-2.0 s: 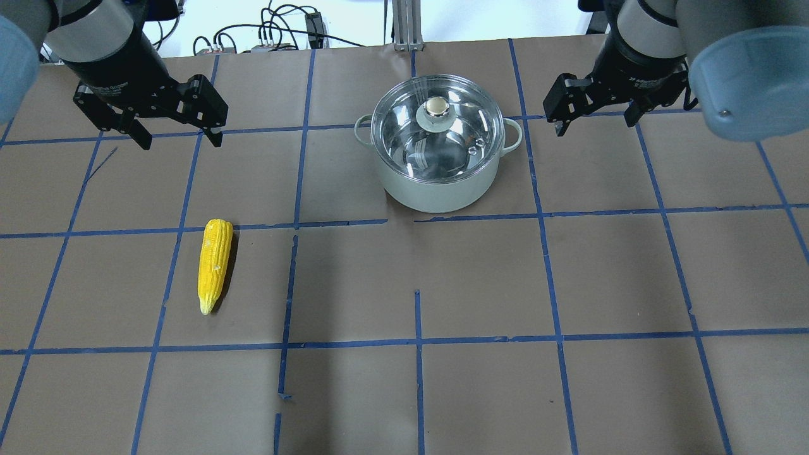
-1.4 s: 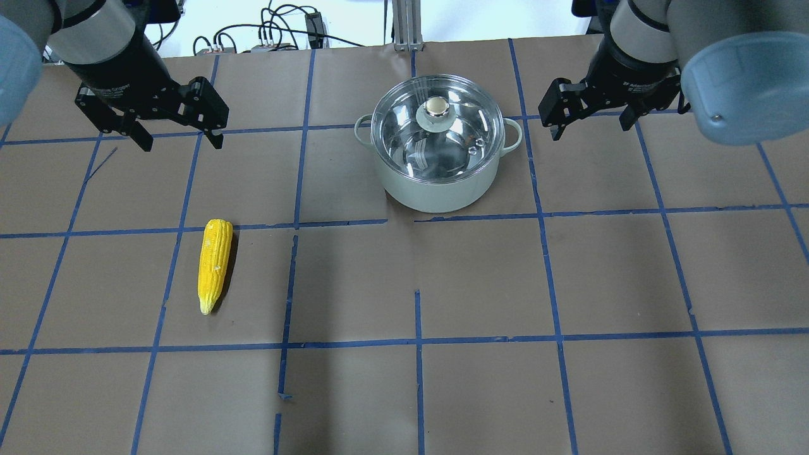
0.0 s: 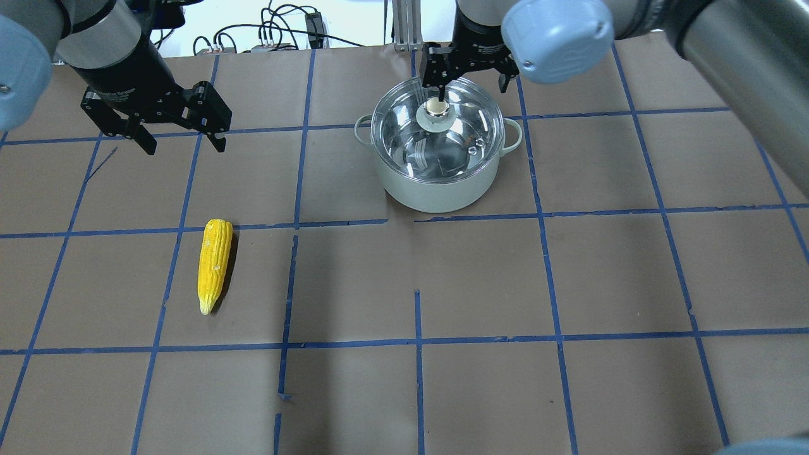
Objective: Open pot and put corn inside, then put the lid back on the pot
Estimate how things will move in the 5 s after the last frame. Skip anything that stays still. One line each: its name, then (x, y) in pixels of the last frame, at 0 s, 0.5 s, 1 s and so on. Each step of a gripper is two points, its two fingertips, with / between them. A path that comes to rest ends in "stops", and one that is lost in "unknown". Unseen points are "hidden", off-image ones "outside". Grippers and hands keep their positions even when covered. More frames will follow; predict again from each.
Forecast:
glass pot lid: (437, 126) (437, 126) (437, 126) (437, 126) (437, 126) (437, 126) (437, 126) (438, 126) (448, 113) (485, 87) (549, 65)
robot's left gripper: (156, 149)/(220, 146) (157, 150)/(221, 148) (158, 151)/(221, 148) (157, 150)/(221, 148) (157, 150)/(221, 148) (157, 150)/(221, 147) (157, 150)/(221, 147) (157, 150)/(221, 147) (154, 147)/(219, 145) (155, 153)/(218, 153) (154, 184)/(209, 186)
robot's right gripper: (441, 100)/(497, 93) (416, 109)/(467, 102) (409, 115)/(458, 107) (408, 125)/(453, 117) (411, 130)/(452, 123) (409, 122)/(450, 115) (415, 119)/(453, 112) (423, 120)/(449, 115) (423, 108)/(449, 103) (473, 69)/(501, 62) (558, 33)/(588, 27)

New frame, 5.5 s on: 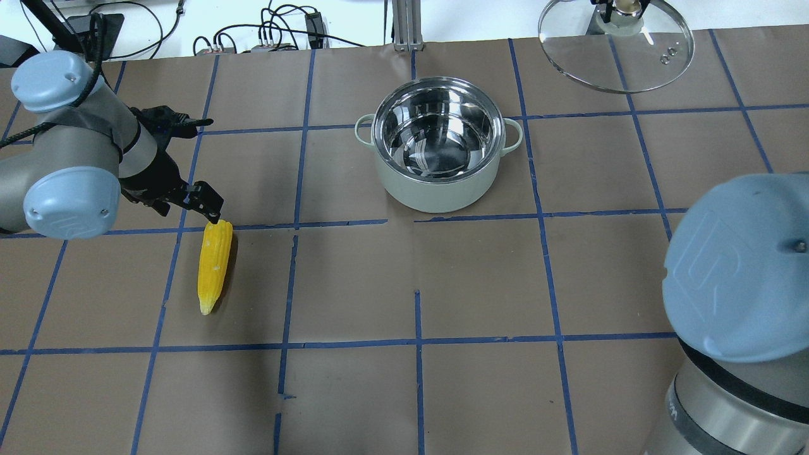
glass pot lid: (617, 42) (622, 45) (623, 45) (621, 45) (619, 45) (619, 45) (619, 45) (619, 45) (620, 42) (610, 41) (553, 47)
yellow corn cob: (215, 264) (215, 264) (215, 264) (229, 241) (266, 196) (341, 131) (402, 111) (421, 117) (437, 130) (449, 140) (450, 140)
robot's left gripper: (169, 211)/(215, 217) (187, 237)/(230, 242) (199, 245)/(237, 249) (212, 236)/(232, 236) (258, 178)/(272, 176) (338, 107)/(353, 105) (401, 87)/(416, 86) (413, 94)/(428, 94) (410, 93)/(439, 94) (382, 71)/(430, 73) (279, 69)/(334, 68)
robot's right gripper: (602, 26)/(631, 22) (608, 30)/(638, 27) (609, 31)/(638, 27) (608, 31)/(637, 27) (605, 32)/(634, 28) (605, 32)/(634, 29) (605, 32)/(634, 29) (605, 32)/(633, 29) (606, 30)/(634, 26) (603, 27)/(632, 23) (539, 33)/(567, 28)

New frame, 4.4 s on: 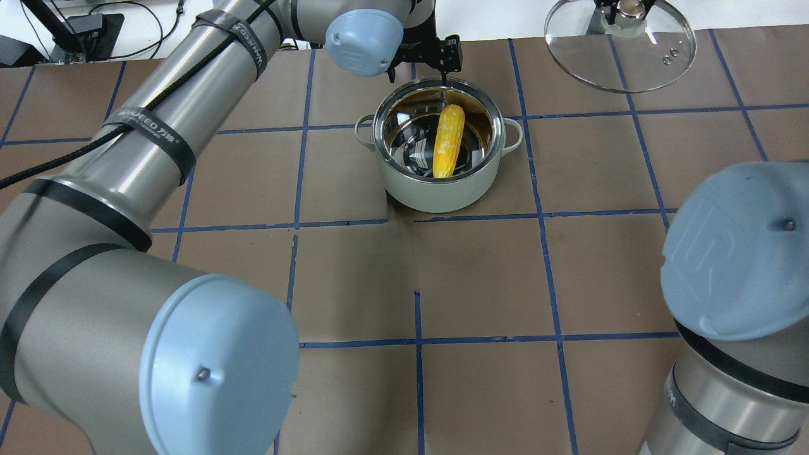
glass pot lid: (621, 40) (565, 45) (500, 67) (455, 90) (440, 101) (434, 109) (435, 110) (438, 119) stops
robot's left gripper: (390, 76)/(438, 78) (302, 64)/(355, 65) (201, 110)/(260, 106) (163, 129)/(226, 124) (151, 119)/(217, 115) (152, 130)/(217, 128) stops
robot's right gripper: (606, 27)/(634, 23) (554, 30)/(582, 25) (483, 52)/(510, 48) (437, 79)/(464, 76) (422, 92)/(449, 89) (417, 100)/(443, 97) (418, 100)/(444, 97) (422, 108)/(449, 105) stops

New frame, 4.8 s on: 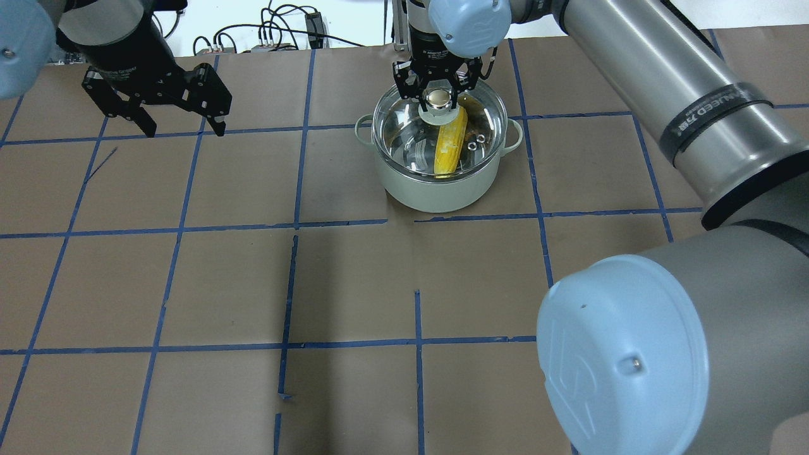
robot's right gripper: (423, 111)/(449, 109) (422, 107)/(448, 104) (425, 106)/(451, 103) (421, 110)/(448, 107) (420, 111)/(446, 108) (422, 113)/(448, 110) (422, 114)/(448, 112) (422, 116)/(448, 113) (423, 120)/(449, 117) (424, 109)/(452, 106) (427, 65)/(478, 65)

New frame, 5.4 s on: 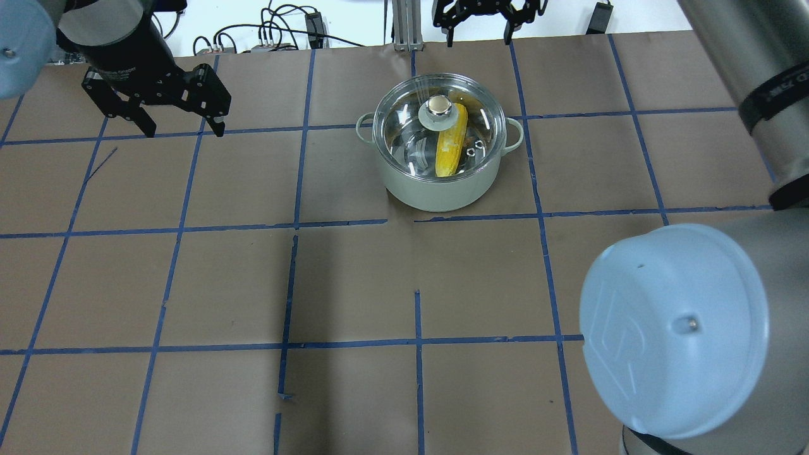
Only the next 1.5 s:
robot's right gripper: (456, 44)/(508, 43) (512, 50)/(567, 45) (542, 80)/(602, 73) (558, 111)/(623, 103)

